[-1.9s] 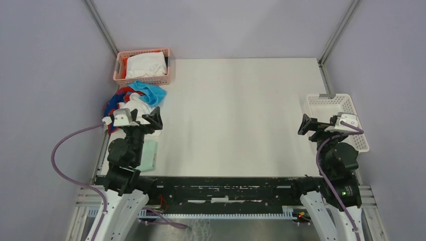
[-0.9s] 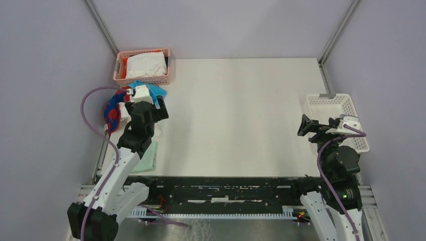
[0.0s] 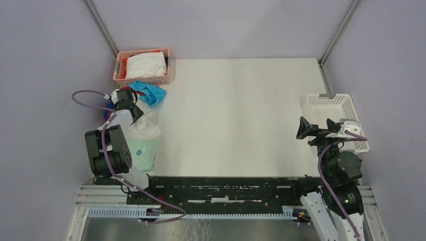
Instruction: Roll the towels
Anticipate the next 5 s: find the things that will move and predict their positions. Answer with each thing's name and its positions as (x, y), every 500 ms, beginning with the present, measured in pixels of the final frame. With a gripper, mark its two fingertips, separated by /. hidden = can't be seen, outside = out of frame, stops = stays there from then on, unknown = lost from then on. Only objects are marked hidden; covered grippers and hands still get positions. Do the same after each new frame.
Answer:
white towel: (139, 120) (130, 90) (143, 78) (179, 94) (230, 129) (228, 130) (228, 130) (231, 127) (233, 126) (233, 126) (228, 125)
robot's left gripper: (133, 119)/(138, 115) (117, 81)/(117, 81) (115, 60)/(115, 60) (190, 79)/(190, 79) (211, 107)/(219, 109) (202, 136)/(213, 139) (203, 145)/(213, 148) (194, 137)/(197, 137) (189, 132)/(198, 131) (208, 135)/(218, 136) (198, 134)/(205, 134)
robot's right gripper: (302, 116)/(325, 117) (301, 115)/(325, 117) (300, 115)/(323, 116) (290, 114)/(313, 114) (269, 119)/(288, 116) (244, 135)/(256, 130) (239, 145)/(246, 143) (264, 133)/(269, 134) (241, 126)/(252, 123) (231, 132)/(241, 127) (249, 132)/(261, 132)

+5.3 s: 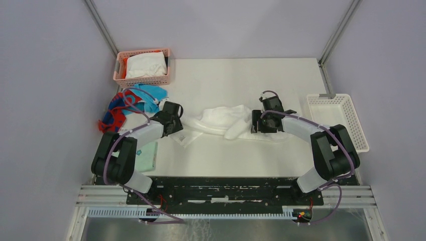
white towel: (225, 124) (225, 123) (225, 123) (225, 123) (225, 123) (215, 125) (211, 126) (213, 124) (220, 120) (228, 120) (227, 120)
robot's left gripper: (172, 129)/(179, 126) (167, 117)/(175, 113) (176, 139)/(185, 136) (178, 137)/(188, 135) (186, 136)/(187, 135) (177, 118)/(177, 118) (173, 116)/(173, 116) (171, 119)/(171, 119) (161, 118)/(161, 118) (164, 119)/(164, 119) (165, 120)/(165, 120)
robot's right gripper: (252, 131)/(264, 131) (256, 126)/(269, 125) (255, 127)/(269, 127) (255, 130)/(269, 129) (255, 129)/(269, 128) (254, 132)/(268, 130) (240, 142)/(253, 136) (247, 140)/(247, 140) (269, 100)/(269, 100) (283, 95)/(289, 99) (284, 110)/(293, 113)

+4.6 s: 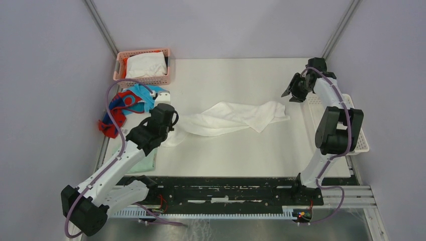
white towel: (228, 120) (227, 120) (226, 120) (226, 120) (226, 120) (226, 119) (225, 106) (225, 101) (228, 124) stops
robot's left gripper: (165, 120)/(165, 120) (165, 120)/(165, 120) (164, 120)/(164, 120) (164, 121)/(164, 121) (164, 121)/(164, 121) (163, 120)/(163, 120) (151, 88)/(151, 88) (128, 79)/(128, 79) (147, 90)/(147, 90) (163, 100)/(163, 100) (164, 96)/(164, 96)
robot's right gripper: (283, 95)/(289, 100) (285, 113)/(294, 115) (286, 119)/(293, 120) (284, 115)/(292, 116) (284, 111)/(291, 113) (288, 113)/(288, 113) (304, 91)/(304, 91) (325, 88)/(325, 88) (324, 88)/(324, 88) (300, 92)/(300, 92) (301, 90)/(301, 90)

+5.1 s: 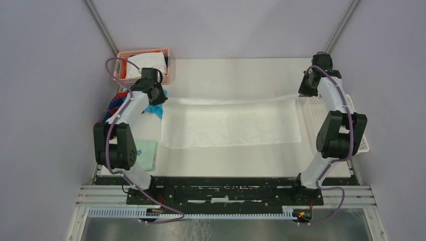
white towel: (231, 123) (230, 128) (230, 132) (229, 134) (229, 135) (229, 136) (229, 135) (229, 130) stops
robot's left gripper: (162, 101)/(162, 101) (160, 124)/(160, 124) (158, 140)/(158, 140) (156, 137)/(156, 137) (156, 142)/(156, 142) (152, 146)/(159, 138) (163, 127)/(171, 122) (169, 115)/(177, 110) (163, 110)/(172, 105) (159, 130)/(167, 124) (164, 137)/(171, 130)
robot's right gripper: (302, 95)/(302, 95) (301, 122)/(301, 122) (300, 138)/(300, 138) (302, 137)/(302, 137) (304, 141)/(304, 141) (301, 138)/(309, 142) (277, 121)/(286, 124) (282, 108)/(290, 111) (277, 99)/(286, 101) (253, 129)/(262, 130) (256, 130)/(264, 131)

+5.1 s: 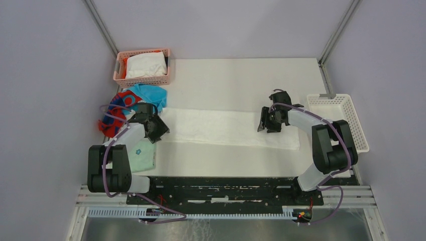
robot's left gripper: (160, 138)/(168, 132) (158, 138)/(164, 133) (159, 136)/(159, 136) (157, 134)/(159, 132) (163, 140)/(166, 137) (159, 140)/(163, 136) (159, 138)/(160, 138) (158, 139)/(160, 137) (158, 139)/(160, 137) (158, 136)/(159, 136) (157, 138)/(157, 138)

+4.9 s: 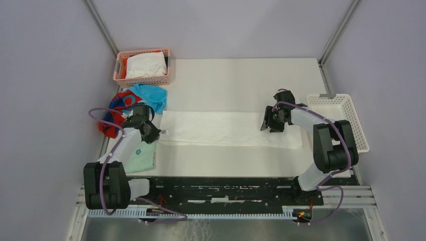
white towel: (231, 129) (232, 131) (232, 132) (229, 131) (225, 129) (225, 126) (224, 126) (224, 127) (234, 126) (247, 124) (240, 125)
robot's left gripper: (157, 137)/(157, 137) (158, 148)/(158, 148) (155, 147)/(160, 142) (165, 125)/(170, 121) (162, 120)/(165, 117) (159, 119)/(164, 115) (158, 116)/(167, 111) (158, 116)/(169, 112) (159, 115)/(171, 111) (161, 119)/(173, 115) (172, 129)/(182, 125)
robot's right gripper: (262, 129)/(270, 131) (263, 129)/(272, 131) (266, 128)/(276, 130) (271, 124)/(281, 126) (277, 124)/(287, 126) (279, 118)/(288, 120) (285, 117)/(296, 120) (285, 124)/(294, 126) (288, 125)/(288, 125) (312, 105)/(312, 105) (257, 104)/(257, 104)

